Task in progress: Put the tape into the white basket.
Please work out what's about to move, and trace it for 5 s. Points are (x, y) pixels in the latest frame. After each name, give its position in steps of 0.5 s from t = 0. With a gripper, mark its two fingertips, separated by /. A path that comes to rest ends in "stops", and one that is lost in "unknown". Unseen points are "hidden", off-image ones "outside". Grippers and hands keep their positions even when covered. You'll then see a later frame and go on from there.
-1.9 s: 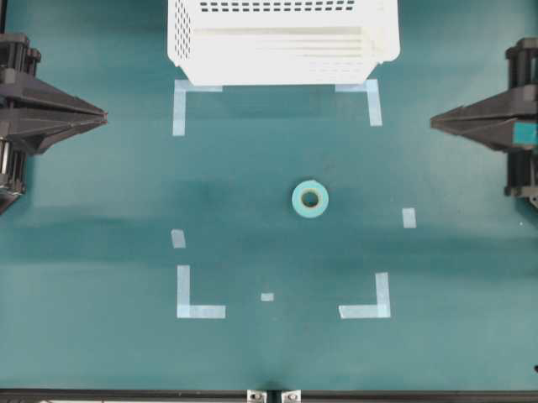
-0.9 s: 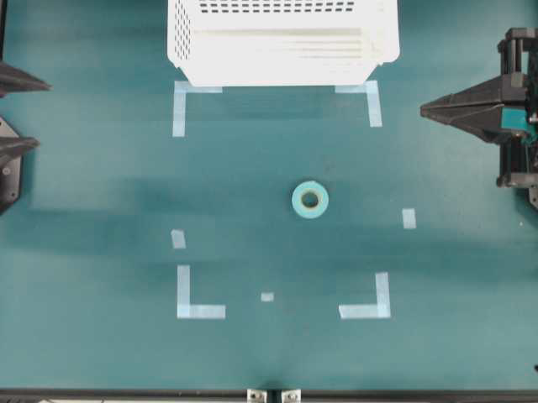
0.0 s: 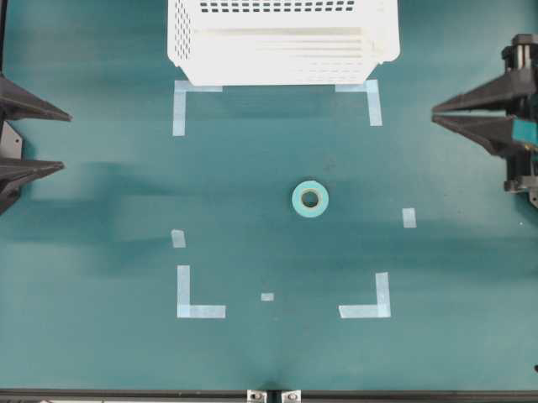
teal tape roll: (310, 199) (310, 199) (310, 199) (310, 199) (310, 199) (310, 199) (310, 199) (310, 199) (310, 199) (306, 196) (304, 176)
robot's left gripper: (67, 114)/(59, 166) (72, 123)/(67, 173) stops
robot's right gripper: (441, 127)/(439, 105) (442, 164)/(439, 97) (422, 182)/(418, 117) (378, 191)/(378, 132) (350, 206)/(349, 150) (330, 212)/(330, 157) (320, 221)/(320, 168) (309, 224)/(311, 173) (309, 224)/(312, 174) (307, 217)/(308, 181) (305, 200)/(307, 157)

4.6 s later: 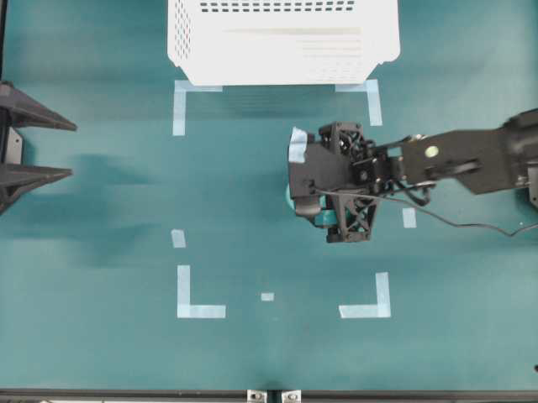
teal tape roll: (304, 195) (304, 171) (307, 138) (317, 71) (325, 40) (332, 18) (334, 9) (332, 27) (330, 36) stops
robot's right gripper: (304, 215)/(305, 178) (308, 198)/(310, 155) (300, 159)/(307, 116) (307, 89)/(322, 49) (316, 42)/(334, 4) (321, 26)/outside (323, 23)/outside (320, 26)/outside (318, 29)/outside (310, 20)/outside (295, 52)/outside

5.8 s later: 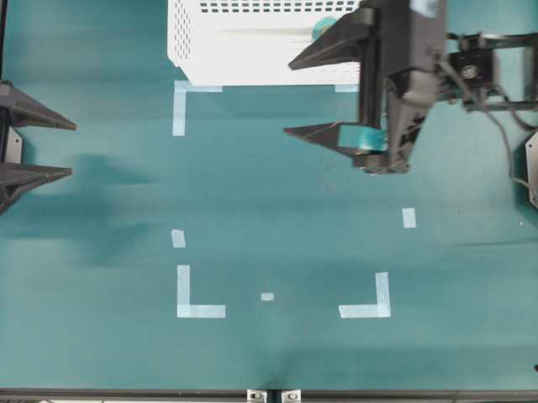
robot's right gripper: (287, 136)/(295, 61) (361, 133)/(362, 53) (462, 137)/(460, 55) (500, 140)/(498, 62) (495, 155)/(494, 84) (478, 168)/(478, 106) (477, 170)/(477, 109) (474, 177)/(473, 119) (475, 183)/(471, 125) stops

